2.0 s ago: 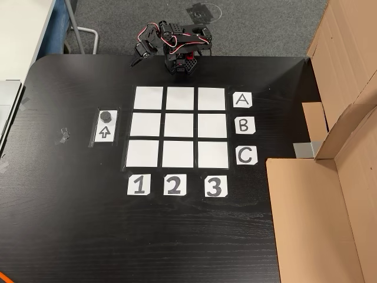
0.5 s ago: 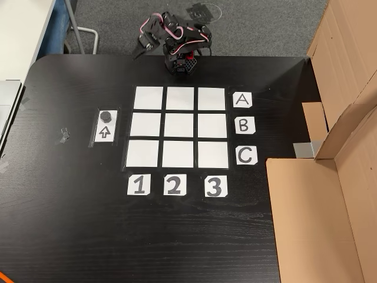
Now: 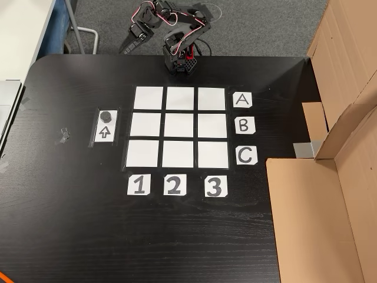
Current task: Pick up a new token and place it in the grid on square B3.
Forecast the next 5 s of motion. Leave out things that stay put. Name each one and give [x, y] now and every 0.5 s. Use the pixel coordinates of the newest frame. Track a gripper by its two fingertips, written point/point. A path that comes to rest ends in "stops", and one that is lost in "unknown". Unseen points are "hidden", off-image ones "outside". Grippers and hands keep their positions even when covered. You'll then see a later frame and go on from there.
gripper: [124, 54]/[120, 54] [116, 58]/[105, 60] [109, 64]/[95, 70] [103, 72]/[87, 79] [111, 88]/[97, 99] [114, 94]/[98, 106] [109, 96]/[92, 107] [110, 101]/[93, 113] [111, 107]/[94, 120] [112, 112]/[95, 124] [113, 112]/[107, 117]

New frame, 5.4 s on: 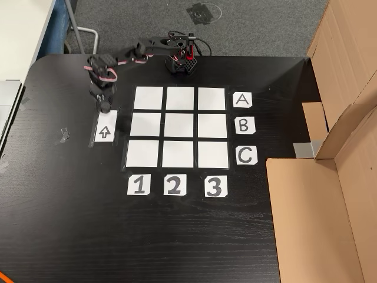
dark gray token: [105, 107] [110, 93] [143, 98] [167, 104] [187, 109] [200, 112] [206, 113] [212, 114] [216, 115] stops
gripper: [108, 106]/[102, 110] [115, 94]/[109, 98] [145, 97]/[141, 102] [173, 103]/[170, 109] [186, 108]/[186, 114] [199, 111]/[200, 117] [209, 115]/[211, 122] [213, 115]/[217, 124] [214, 110]/[223, 129] [189, 113]/[191, 131] [136, 93]/[127, 104]

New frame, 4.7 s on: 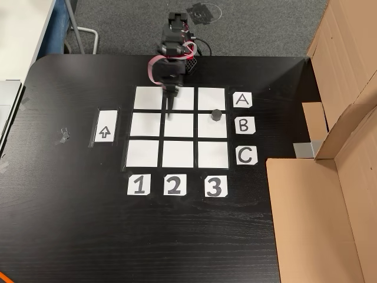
gripper: [170, 108]/[168, 124] [115, 76]/[101, 83] [96, 47]/[95, 47] [115, 41]/[115, 41] [129, 53]/[129, 53] [132, 62]/[132, 62] [132, 66]/[132, 66] stops

